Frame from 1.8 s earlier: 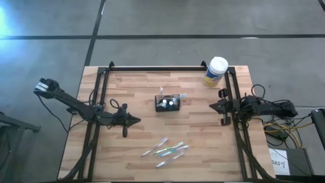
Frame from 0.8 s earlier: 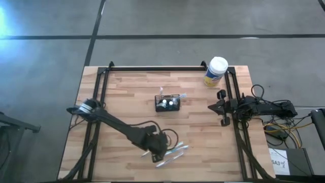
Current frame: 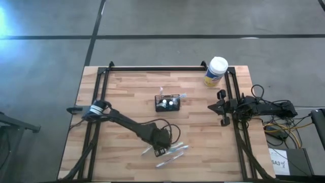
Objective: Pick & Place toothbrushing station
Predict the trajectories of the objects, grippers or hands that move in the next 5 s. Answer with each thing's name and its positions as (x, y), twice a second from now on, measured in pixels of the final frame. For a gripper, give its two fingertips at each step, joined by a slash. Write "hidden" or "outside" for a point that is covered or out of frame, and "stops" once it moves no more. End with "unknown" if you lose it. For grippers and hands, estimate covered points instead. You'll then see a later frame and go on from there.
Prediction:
wrapped purple toothbrush: (155, 147) (153, 141) (146, 131) (138, 116) (130, 110) (126, 104) (130, 95) (151, 87) (160, 93) (161, 93) (163, 95)
robot's left gripper: (158, 139)/(160, 144) (157, 139)/(157, 140) (159, 135)/(159, 135) (138, 114)/(138, 114) (131, 108)/(131, 109) (128, 103)/(128, 104) (133, 95)/(133, 96) (151, 85)/(151, 86) (161, 89)/(161, 90) (163, 89)/(163, 90) (165, 93)/(165, 93)

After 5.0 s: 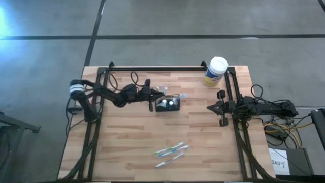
robot's left gripper: (165, 93)/(165, 93) (163, 95)/(163, 96) (163, 95)/(163, 99) (160, 89)/(161, 98) (145, 98)/(145, 102) (137, 105)/(137, 106) (133, 105)/(133, 105) (144, 115)/(144, 115) (169, 132)/(169, 135) (172, 142)/(173, 149) (170, 146)/(170, 152)

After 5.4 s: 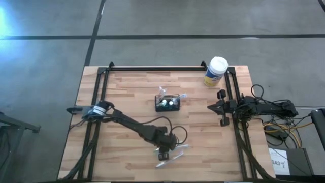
wrapped green toothbrush: (169, 146) (168, 139) (165, 128) (143, 114) (135, 109) (146, 110) (161, 112) (182, 111) (196, 110) (199, 109) (200, 108)
robot's left gripper: (169, 144)/(169, 148) (169, 143)/(169, 143) (168, 130)/(168, 130) (142, 112)/(142, 113) (135, 109)/(135, 110) (136, 107)/(136, 107) (158, 109)/(158, 110) (184, 110)/(184, 110) (198, 109)/(198, 109) (201, 106)/(201, 107) (200, 105)/(200, 105)
robot's right gripper: (208, 107)/(208, 107) (208, 107)/(208, 107) (207, 107)/(207, 107) (207, 107)/(207, 107) (207, 107)/(207, 107) (207, 107)/(207, 107) (207, 107)/(207, 107) (208, 110)/(207, 104) (207, 110)/(206, 102) (204, 110)/(203, 102) (202, 109)/(201, 102)

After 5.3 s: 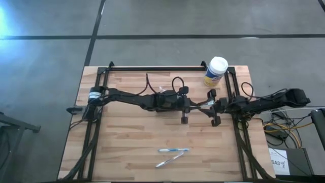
wrapped green toothbrush: (201, 107) (201, 107) (200, 107) (200, 107) (202, 107) (206, 106) (210, 105) (213, 104) (203, 100) (188, 95) (179, 93)
robot's left gripper: (200, 104)/(200, 105) (199, 105)/(200, 105) (198, 106)/(198, 108) (192, 106)/(191, 109) (155, 98)/(155, 98) (135, 102)/(135, 102) (133, 104)/(133, 104) stops
robot's right gripper: (199, 109)/(198, 104) (198, 108)/(198, 106) (198, 108)/(198, 107) (198, 108)/(198, 108) (199, 108)/(199, 108) (204, 105)/(204, 105) (217, 102)/(217, 102) (209, 106)/(209, 105) (203, 100)/(203, 99) (184, 95)/(184, 94) (178, 89)/(178, 89)

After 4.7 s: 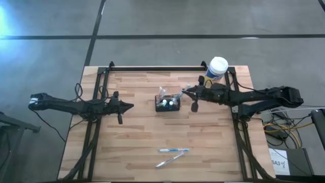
wrapped green toothbrush: (182, 92) (177, 94) stops
robot's left gripper: (133, 105)/(133, 105) (133, 105)/(133, 105) (133, 105)/(133, 105) (133, 105)/(133, 105) (133, 105)/(133, 105) (133, 105)/(133, 105) (134, 106)/(134, 106) (156, 126)/(156, 126) (169, 141)/(169, 148) (168, 148)/(167, 156) (165, 144)/(165, 150)
robot's right gripper: (182, 91)/(182, 91) (176, 91)/(176, 91) (174, 95)/(175, 95) (174, 98)/(176, 93) (185, 99)/(186, 92) (205, 103)/(205, 103) (207, 107)/(207, 107) stops

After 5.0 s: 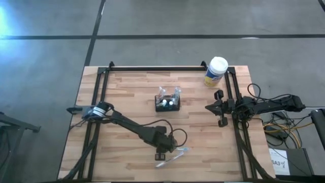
wrapped blue toothbrush: (174, 148) (175, 144) (166, 130) (150, 116) (160, 117) (170, 118) (174, 118) (174, 118) (184, 115) (196, 111) (203, 109)
robot's left gripper: (165, 144)/(165, 150) (166, 142)/(166, 142) (160, 130)/(160, 130) (148, 119)/(148, 119) (153, 119)/(153, 119) (168, 120)/(168, 121) (172, 117)/(172, 118) (172, 117)/(172, 118) (172, 119)/(172, 121) (156, 116)/(157, 123) (140, 112)/(140, 112)
robot's right gripper: (205, 107)/(205, 107) (205, 107)/(205, 107) (205, 107)/(205, 107) (206, 107)/(206, 107) (208, 109)/(208, 107) (199, 111)/(197, 104) (183, 116)/(181, 109) (177, 118)/(175, 113) (178, 118)/(178, 117) (192, 111)/(192, 111) (203, 109)/(203, 109)

